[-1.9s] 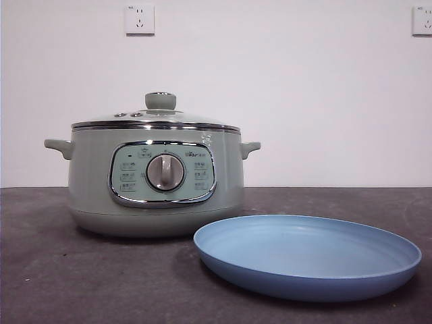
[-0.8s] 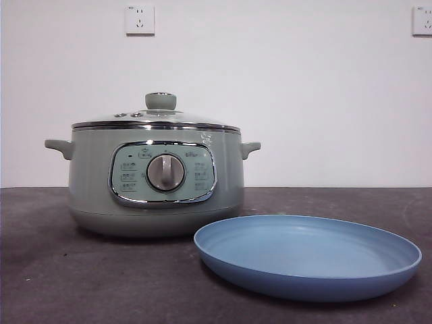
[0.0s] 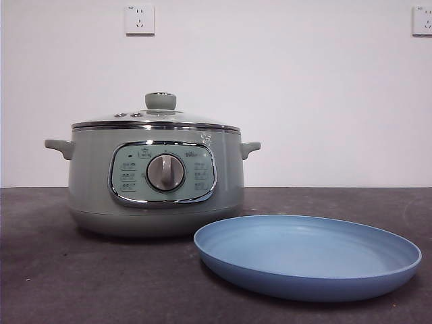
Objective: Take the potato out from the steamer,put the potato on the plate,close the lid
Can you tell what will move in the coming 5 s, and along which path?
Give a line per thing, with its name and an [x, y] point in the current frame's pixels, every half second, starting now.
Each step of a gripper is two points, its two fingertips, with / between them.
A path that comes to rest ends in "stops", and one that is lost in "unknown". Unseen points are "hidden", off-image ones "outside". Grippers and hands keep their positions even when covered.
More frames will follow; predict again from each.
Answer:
glass steamer lid: [156, 116] [156, 116] [156, 116] [156, 116] [156, 116] [156, 116] [156, 116] [156, 116] [156, 116] [155, 110] [137, 72]
left gripper: outside outside outside [118, 53]/[155, 30] [136, 87]/[174, 72] [145, 104]/[183, 94] [147, 104]/[188, 94] [147, 107]/[186, 99] [149, 106]/[177, 102] [146, 96]/[172, 94] [128, 55]/[157, 53]

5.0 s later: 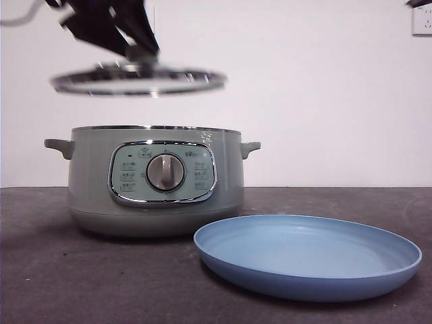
glass steamer lid: [139, 75] [81, 2] hidden hidden hidden hidden hidden hidden hidden [53, 0] [116, 44]
orange-brown potato: hidden hidden hidden hidden hidden hidden [264, 0] [319, 110] [311, 234] stops
left gripper: [128, 55]/[157, 53] outside outside outside outside outside outside outside outside outside [121, 32]/[153, 29]
right gripper: [385, 0]/[406, 4] [275, 0]/[311, 26] [170, 19]/[224, 64] [136, 122]/[194, 127] [138, 161]/[196, 161] [148, 162]/[185, 163] outside [285, 113]/[355, 103] [273, 232]/[337, 224] [263, 233]/[340, 230] [279, 85]/[354, 108]

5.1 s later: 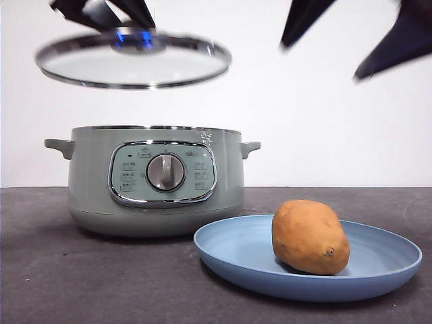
glass steamer lid: [133, 56] [155, 111] stops
left gripper: [121, 32]/[153, 29] [147, 99]/[174, 95] [148, 103]/[174, 100] [150, 105]/[178, 103] [130, 55]/[168, 45] outside outside outside outside outside outside

